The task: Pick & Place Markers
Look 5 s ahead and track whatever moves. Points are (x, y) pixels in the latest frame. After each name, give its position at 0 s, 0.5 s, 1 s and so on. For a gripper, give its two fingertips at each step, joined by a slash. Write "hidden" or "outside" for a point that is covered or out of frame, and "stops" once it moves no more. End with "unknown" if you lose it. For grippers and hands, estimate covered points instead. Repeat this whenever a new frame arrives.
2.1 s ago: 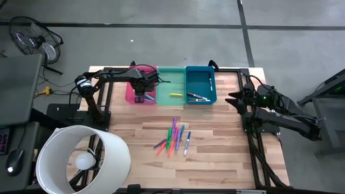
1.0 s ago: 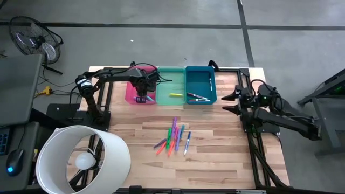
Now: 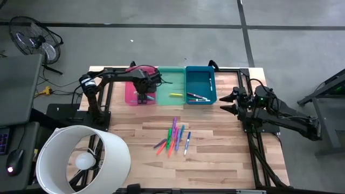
robot's left gripper: (142, 89)/(142, 96) (143, 80)/(144, 88) (152, 82)/(154, 90) (158, 101)/(161, 108) (156, 118)/(162, 125) (159, 136)/(165, 142) (153, 141)/(158, 148) (153, 142)/(158, 149) (156, 140)/(160, 147) (161, 136)/(166, 143) (158, 139)/(162, 145)

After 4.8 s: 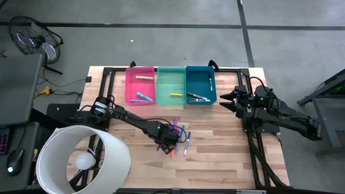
robot's left gripper: (159, 137)/(164, 144) (157, 142)/(160, 146) (154, 147)/(157, 150) (156, 148)/(158, 150) (159, 148)/(159, 149) (159, 143)/(160, 144) (162, 135)/(163, 136) (167, 110)/(168, 110) (165, 93)/(165, 94) stops

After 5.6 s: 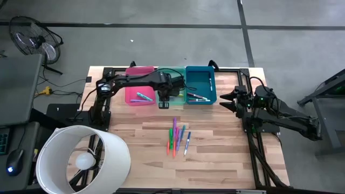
orange marker: (168, 148) (168, 148) (168, 148) (168, 148) (168, 148) (168, 148) (168, 148) (166, 147) (165, 147) (162, 147) (161, 147)
robot's left gripper: (165, 95)/(165, 98) (171, 107)/(172, 110) (170, 115)/(177, 120) (168, 127)/(174, 132) (166, 143)/(173, 148) (166, 144)/(173, 148) (164, 143)/(172, 146) (164, 144)/(171, 146) (164, 143)/(171, 144) (164, 140)/(172, 141) (157, 136)/(165, 137)

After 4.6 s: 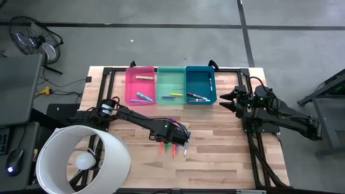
robot's left gripper: (165, 138)/(172, 139) (157, 138)/(165, 140) (157, 144)/(165, 146) (159, 147)/(166, 149) (159, 147)/(165, 149) (160, 148)/(162, 149) (161, 150)/(162, 150) (163, 147)/(164, 147) (171, 135)/(172, 136) (171, 105)/(172, 106) (169, 86)/(169, 87)

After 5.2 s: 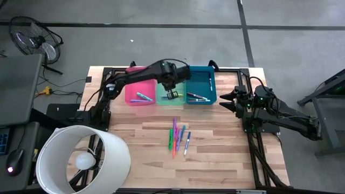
robot's left gripper: (169, 83)/(169, 84) (171, 84)/(171, 85) (168, 91)/(168, 91) (166, 90)/(166, 94) (167, 94)/(169, 98) (166, 107)/(169, 110) (164, 121)/(169, 123) (170, 132)/(174, 134) (168, 136)/(173, 138) stops

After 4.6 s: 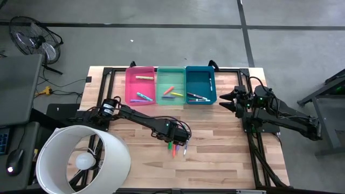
orange marker: (174, 150) (174, 150) (167, 152) (165, 152) (163, 152) stops
green marker: (171, 140) (171, 140) (170, 139) (170, 139) (169, 139) (169, 138) (168, 138) (168, 137) (166, 133) (164, 126) hidden
robot's left gripper: (167, 137)/(175, 140) (166, 137)/(174, 140) (165, 140)/(173, 142) (166, 140)/(172, 142) (167, 141)/(170, 142) (168, 141)/(170, 141) (168, 140)/(170, 141) (168, 140)/(170, 141) (166, 136)/(168, 136) (161, 124)/(163, 125) (157, 106)/(159, 107)

